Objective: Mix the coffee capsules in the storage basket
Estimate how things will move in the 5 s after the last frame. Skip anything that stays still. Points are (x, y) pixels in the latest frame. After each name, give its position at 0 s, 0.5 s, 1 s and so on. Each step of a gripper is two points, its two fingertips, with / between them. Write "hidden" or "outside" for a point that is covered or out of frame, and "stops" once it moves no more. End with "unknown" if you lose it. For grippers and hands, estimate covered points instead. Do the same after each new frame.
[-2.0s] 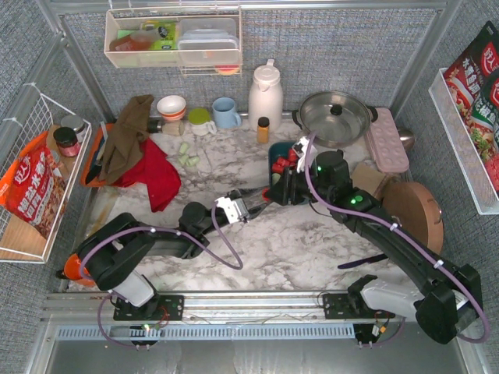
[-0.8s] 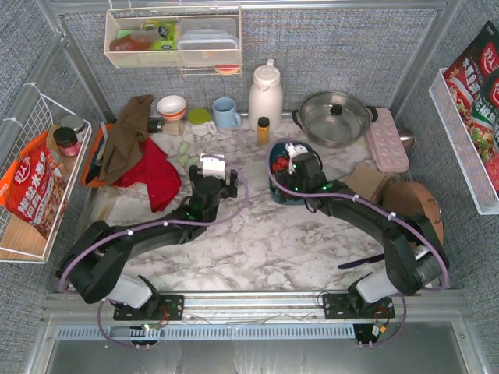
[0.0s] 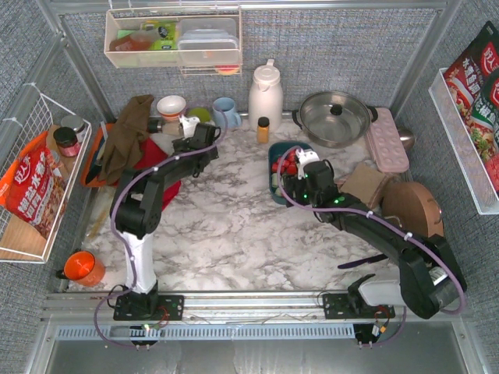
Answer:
pale green coffee capsule: hidden hidden hidden hidden (241, 196) (254, 199) (255, 199) hidden hidden hidden hidden
robot's left gripper: (185, 160)/(207, 152) (186, 165)/(204, 156) (185, 162)/(199, 156) (186, 173)/(197, 169) (235, 190)/(245, 199) (258, 194)/(265, 207) (259, 191)/(268, 206) (232, 175)/(256, 192) (204, 170)/(231, 172) (182, 164)/(208, 160) (176, 162)/(200, 157)
robot's right gripper: (285, 193)/(304, 188) (285, 194)/(304, 188) (284, 195)/(303, 189) (284, 194)/(303, 189) (271, 190)/(286, 184) (256, 204)/(266, 198) (256, 202)/(259, 201) (287, 187)/(293, 185) (279, 190)/(286, 187) (285, 195)/(301, 189) (282, 192)/(298, 188)

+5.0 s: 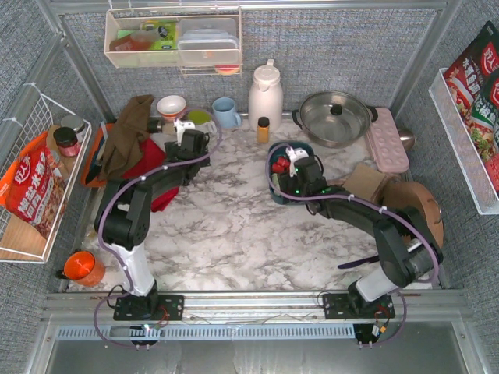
pale green coffee capsule: hidden hidden hidden hidden hidden (190, 178) (214, 172) (239, 171) (253, 170) hidden hidden
robot's left gripper: (176, 162)/(200, 157) (170, 168)/(194, 163) (174, 162)/(195, 157) (179, 159)/(193, 154) (180, 162)/(190, 158) (182, 172)/(191, 169) (209, 162)/(218, 160) (238, 161)/(246, 159) (250, 162)/(257, 160) (251, 162)/(259, 160) (247, 164)/(262, 159)
robot's right gripper: (281, 193)/(297, 188) (289, 187)/(306, 184) (290, 187)/(307, 184) (288, 189)/(305, 185) (287, 189)/(304, 185) (287, 189)/(303, 185) (281, 191)/(297, 186) (256, 192)/(268, 186) (250, 182)/(260, 177) (247, 175)/(253, 173) (247, 176)/(252, 173)

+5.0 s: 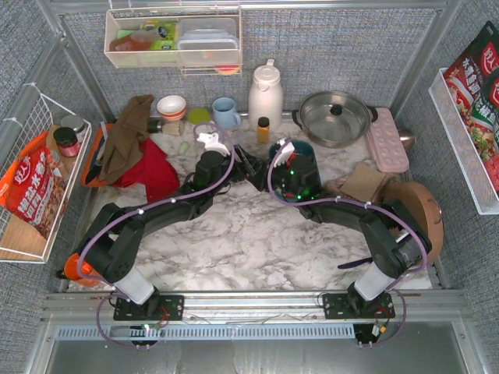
pale green coffee capsule: (184, 148) (184, 148) hidden hidden hidden hidden hidden hidden (257, 175) (265, 180) hidden
robot's left gripper: (247, 164)/(263, 159) (230, 160)/(250, 154) (203, 166)/(228, 160) (178, 164)/(201, 155) (173, 149)/(193, 145) (177, 149)/(192, 152) (182, 151)/(186, 152) (184, 158)/(190, 159) (235, 170)/(240, 174) (269, 183)/(273, 190) (272, 190)/(276, 196)
robot's right gripper: (247, 176)/(252, 173) (253, 172)/(259, 170) (289, 160)/(303, 159) (289, 177)/(313, 174) (317, 184)/(341, 188) (311, 183)/(331, 185) (309, 183)/(327, 185) (307, 180)/(325, 181) (287, 179)/(302, 177) (266, 191)/(278, 188) (269, 191)/(281, 188)

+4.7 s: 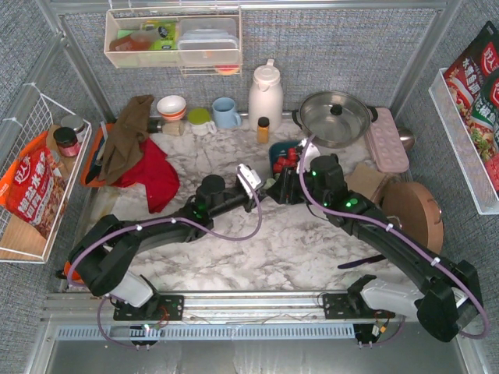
pale green coffee capsule: (270, 184) hidden hidden hidden hidden (280, 160) stops
robot's left gripper: (269, 185)/(273, 192) (273, 191)/(277, 198) (272, 188)/(279, 202) (233, 174)/(257, 191) (177, 183)/(207, 184) (149, 199)/(178, 193) (139, 208)/(168, 200) (121, 208)/(149, 195) (126, 200)/(152, 193) (117, 193)/(142, 181) (118, 194)/(142, 183)
robot's right gripper: (267, 191)/(278, 188) (270, 191)/(283, 188) (271, 192)/(277, 190) (292, 171)/(301, 171) (275, 153)/(293, 151) (304, 159)/(330, 158) (334, 181)/(360, 185) (331, 197)/(356, 200) (327, 186)/(353, 188) stops

